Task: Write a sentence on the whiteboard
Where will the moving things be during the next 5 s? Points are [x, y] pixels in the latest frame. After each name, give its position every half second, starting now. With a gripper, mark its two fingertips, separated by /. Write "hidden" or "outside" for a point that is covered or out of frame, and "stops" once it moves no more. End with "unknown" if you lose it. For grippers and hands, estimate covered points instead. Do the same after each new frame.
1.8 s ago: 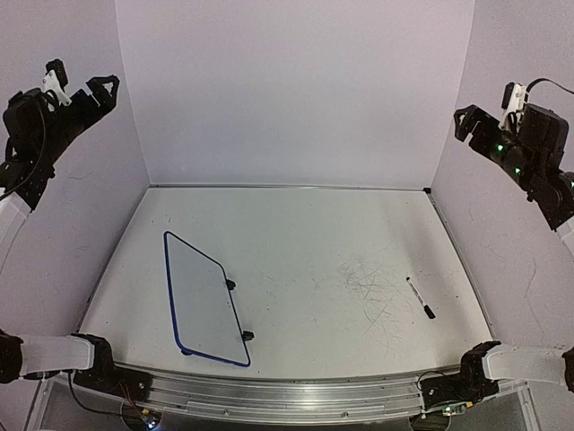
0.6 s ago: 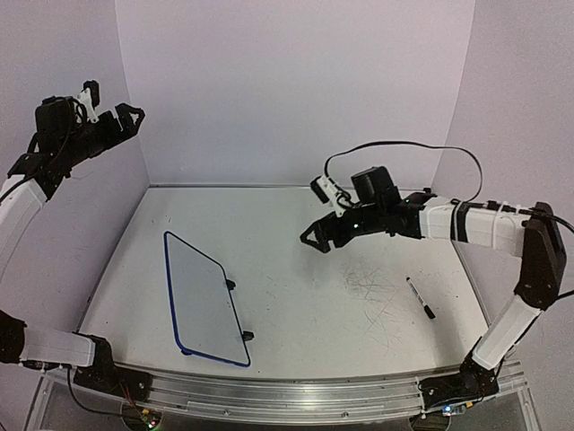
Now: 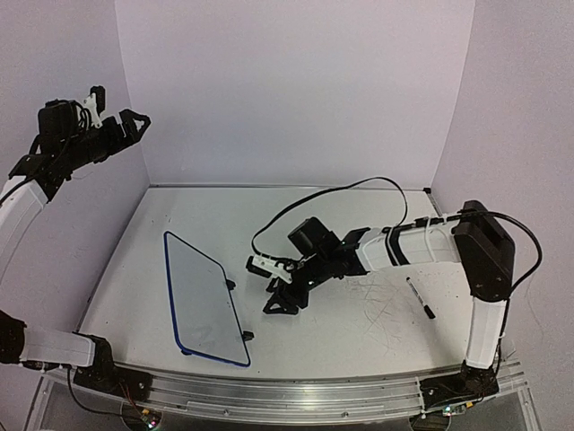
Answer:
blue-framed whiteboard: [203, 303] [203, 303] [203, 303] [226, 281] [250, 259] [268, 252] [278, 247] stops
left gripper: [149, 119]/[145, 117] [151, 122]/[147, 119] [153, 124]/[150, 121] [156, 127]/[153, 124] [160, 131]/[157, 129] [170, 146]/[168, 144] [180, 157]/[178, 154] [190, 160]/[187, 157] [196, 162]/[194, 159] [198, 164]/[195, 161] [199, 166]/[197, 163]
right gripper: [264, 311]/[267, 290] [245, 339]/[248, 321] [243, 339]/[246, 331] [255, 326]/[259, 320] [267, 313]/[272, 307] [273, 302]/[279, 297] [285, 290]/[291, 284] [303, 276]/[309, 270] [316, 266]/[322, 260] stops

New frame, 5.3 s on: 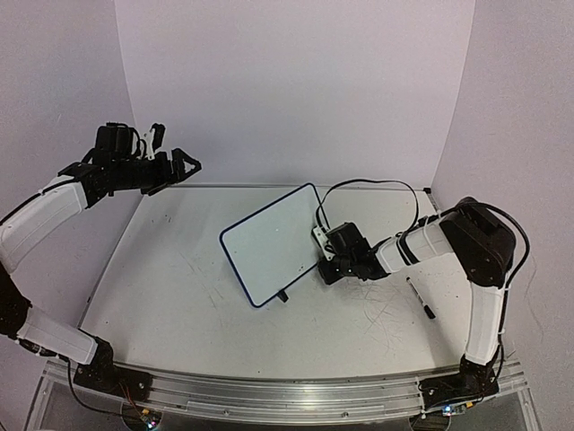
blue-framed whiteboard: [278, 245] [279, 246] [295, 259] stops
black marker cap: [430, 312] [430, 312] [430, 312] [430, 312] [430, 312] [430, 312] [430, 312] [430, 312] [430, 312] [425, 313] [416, 315]
left gripper: [200, 167]/[197, 164] [201, 168]/[199, 165] [206, 168]/[203, 165] [209, 171]/[206, 168] [211, 229]/[208, 226] [222, 269]/[220, 264] [231, 277]/[229, 271] [236, 272]/[235, 267] [232, 259]/[230, 254] [230, 234]/[228, 229] [246, 213]/[244, 209]
right gripper: [317, 265]/[323, 260] [318, 280]/[324, 277] [332, 296]/[338, 292] [329, 298]/[337, 295] [348, 254]/[354, 248] [380, 234]/[385, 229] [394, 229]/[398, 224] [397, 234]/[402, 229] [399, 259]/[410, 256] [402, 286]/[416, 286] [408, 286]/[414, 286]

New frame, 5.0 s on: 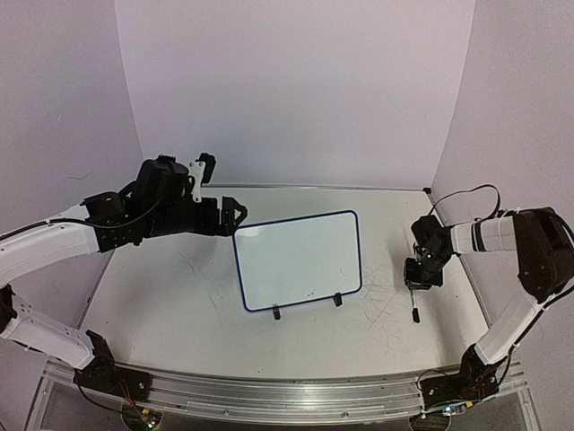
white marker pen: [413, 298] [413, 233] [345, 190] [337, 178] [330, 174] [323, 175] [317, 177] [337, 165] [394, 125] [386, 146] [381, 154]
black marker cap: [416, 315] [408, 257] [335, 217] [325, 206] [316, 203] [310, 203] [304, 205] [303, 207] hidden hidden hidden
left gripper: [246, 213]/[244, 209] [285, 198]/[283, 194] [334, 213]/[332, 208] [333, 212]/[330, 206] [327, 203]/[325, 198] [321, 202]/[319, 198] [316, 204]/[314, 199] [291, 206]/[289, 202] [225, 213]/[223, 209] [200, 274]/[197, 270] [199, 290]/[193, 288]
right gripper: [408, 286]/[414, 286] [413, 217]/[416, 214] [348, 171]/[352, 167] [341, 160]/[345, 156] [334, 156]/[338, 152] [322, 161]/[326, 156] [308, 169]/[312, 163] [327, 160]/[331, 155] [385, 119]/[389, 115] [376, 140]/[380, 136] [371, 148]/[375, 144]

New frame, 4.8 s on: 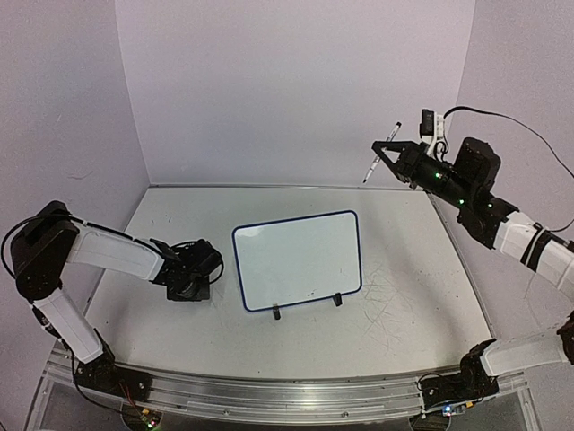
white marker pen: [382, 153] [378, 156] [317, 171] [297, 175] [294, 174] [289, 183] [284, 193] [286, 202] [289, 209] [289, 215] [288, 220]
left gripper: [199, 293]/[195, 291] [197, 284]/[190, 282] [249, 189]/[245, 184] [299, 204]/[297, 197] [294, 194]/[292, 189] [285, 200]/[283, 196] [275, 208]/[274, 204] [274, 215]/[273, 211] [276, 221]/[275, 217] [276, 227]/[275, 223] [274, 230]/[273, 227]
right gripper: [372, 147]/[377, 143] [369, 151]/[372, 146] [307, 167]/[310, 162] [286, 169]/[289, 165] [283, 169]/[286, 164] [290, 167]/[292, 162] [298, 165]/[298, 160] [290, 185]/[289, 179] [281, 207]/[278, 201] [279, 216]/[276, 211] [277, 224]/[275, 219]

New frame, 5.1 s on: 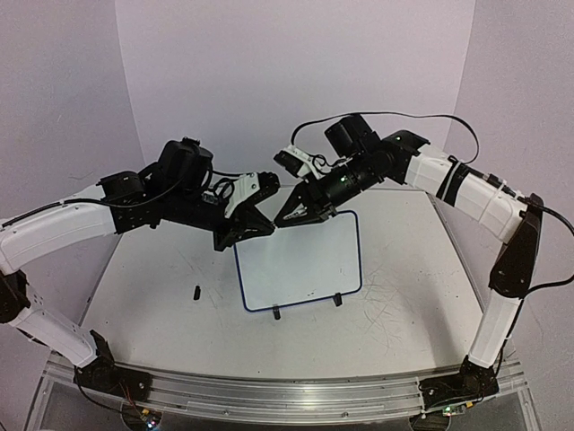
white marker pen: [288, 221] [287, 223] [373, 173] [416, 175] [418, 175] [420, 175] [421, 174] [405, 180] [385, 182] [363, 187] [334, 208]
left gripper: [274, 231]/[273, 227] [274, 235]/[268, 215] [237, 203]/[236, 198] [218, 245]/[216, 241] [226, 249]/[224, 245] [234, 253]/[232, 249] [242, 257]/[241, 254] stops
right gripper: [276, 225]/[274, 221] [275, 228]/[274, 224] [366, 173]/[368, 169] [404, 171]/[408, 168] [406, 172]/[410, 168] [409, 172]/[412, 168] [411, 172]/[414, 168] [395, 179]/[398, 174] [375, 181]/[378, 177] [353, 186]/[356, 182] [323, 207]/[326, 203]

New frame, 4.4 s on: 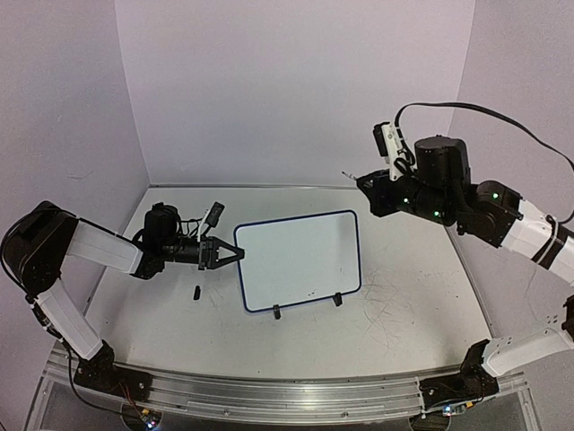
white marker pen: [367, 184] [338, 205] [308, 227] [279, 247] [271, 253] [266, 247] stops
right gripper: [357, 183]/[360, 179] [327, 204]/[330, 200] [298, 225]/[300, 221] [269, 246]/[271, 241] [260, 251]/[263, 247] [256, 245]/[259, 241] stops

